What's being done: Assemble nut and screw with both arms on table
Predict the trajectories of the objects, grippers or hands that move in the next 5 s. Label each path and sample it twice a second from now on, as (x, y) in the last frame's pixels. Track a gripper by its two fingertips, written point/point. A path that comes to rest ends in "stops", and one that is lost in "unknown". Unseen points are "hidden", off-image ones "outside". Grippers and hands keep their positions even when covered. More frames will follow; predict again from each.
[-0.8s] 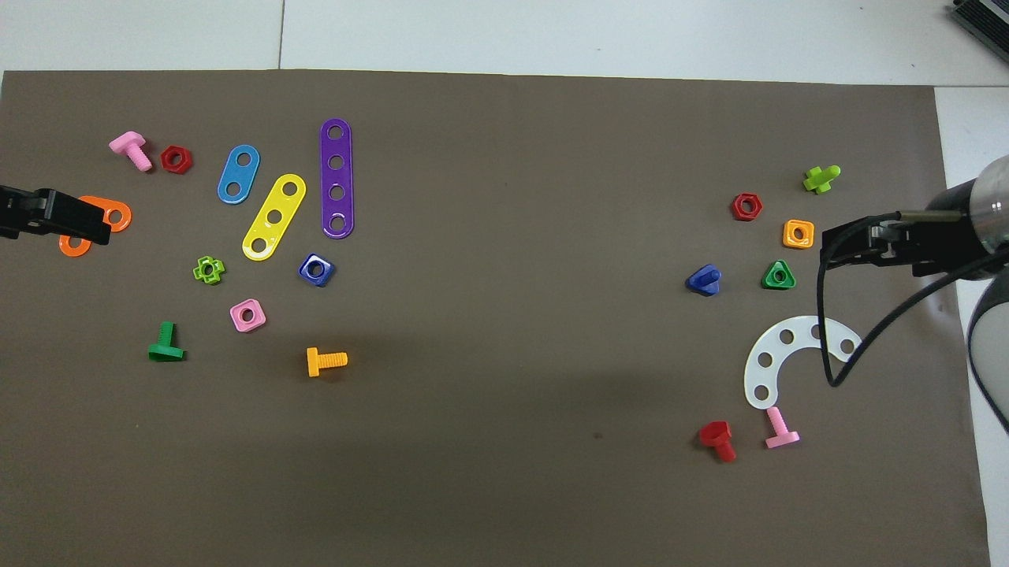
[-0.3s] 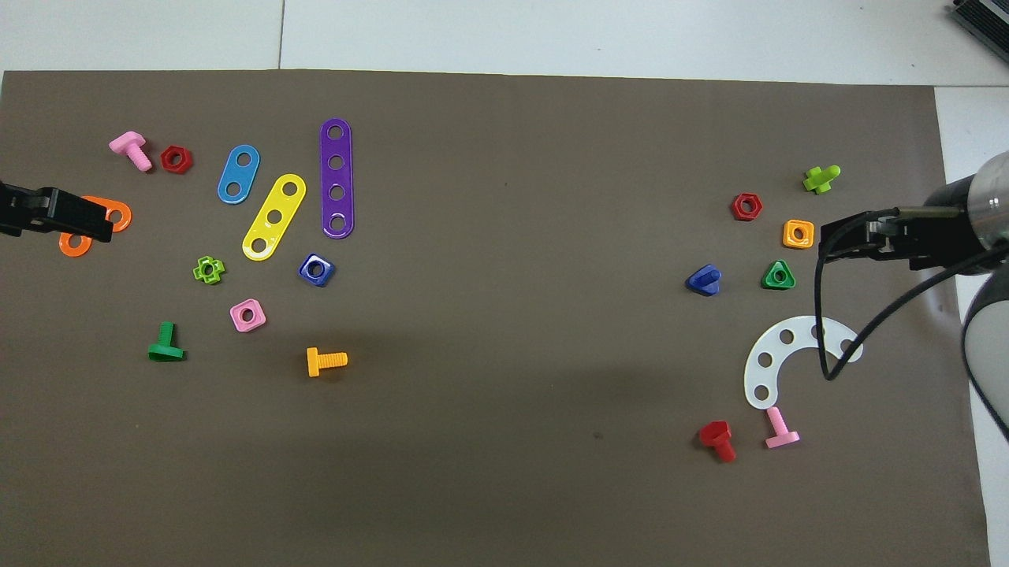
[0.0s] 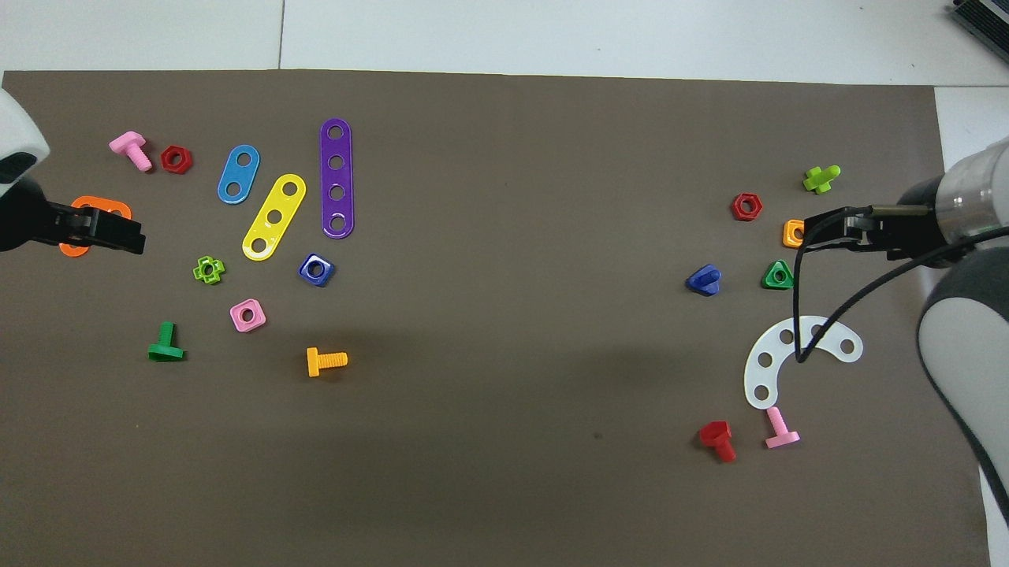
blue square nut: (317, 271) (317, 271) (317, 271) hidden hidden hidden hidden (329, 266) (389, 273) (418, 277) hidden
blue triangular-head screw: (705, 280) (705, 280) (705, 280) (705, 280) (692, 271) (605, 290) hidden hidden (525, 320) stops
robot's left gripper: (138, 242)/(58, 235) (254, 260)/(187, 246) (308, 284)/(254, 261) (338, 291)/(291, 266) (337, 289)/(295, 262) (328, 280)/(303, 266) (322, 287)/(295, 279) (338, 267)/(308, 269) (401, 267)/(373, 275) (477, 288)/(450, 301) (525, 302)/(499, 316)
robot's right gripper: (885, 249)/(807, 243) (822, 257)/(757, 252) (747, 256)/(700, 254) (725, 276)/(692, 275) (710, 267)/(698, 267) (608, 284)/(597, 284) (547, 313)/(536, 314) (538, 317)/(523, 318) (601, 291)/(542, 286) (732, 258)/(664, 245) (851, 233)/(775, 219)

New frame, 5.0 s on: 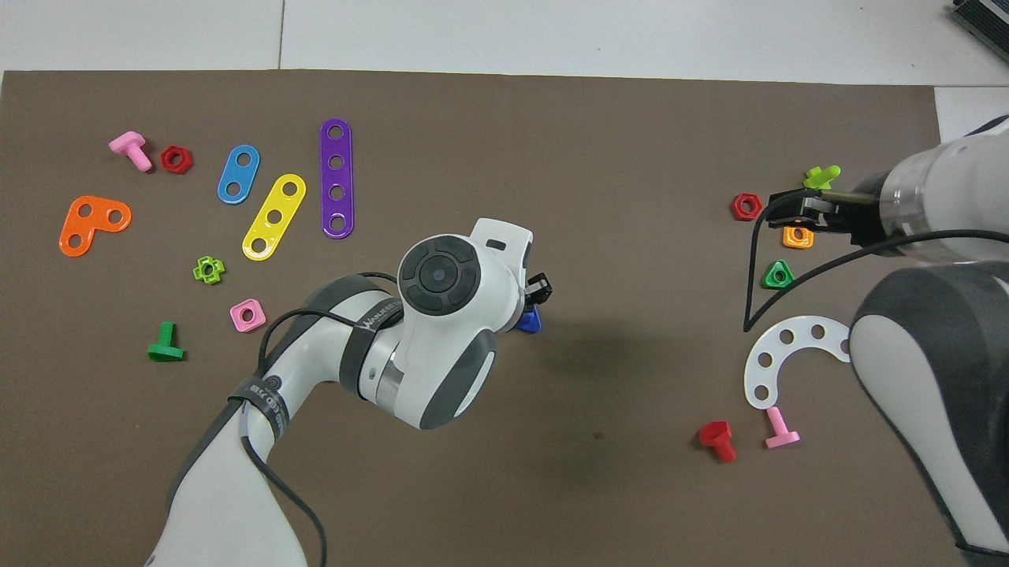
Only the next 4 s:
robot's left gripper: (525, 302)/(499, 316) (538, 306)/(512, 320) (548, 315)/(523, 328) (543, 319)/(518, 331) (532, 309)/(494, 329) (454, 260)/(403, 289) (301, 278)/(237, 294) (151, 305)/(76, 308) (100, 251)/(18, 257)
robot's right gripper: (851, 233)/(775, 219) (916, 242)/(834, 228) (919, 257)/(837, 246) (917, 260)/(835, 249) (917, 260)/(834, 249) (916, 260)/(833, 249) (911, 260)/(828, 250) (912, 260)/(828, 250) (899, 261)/(814, 252)

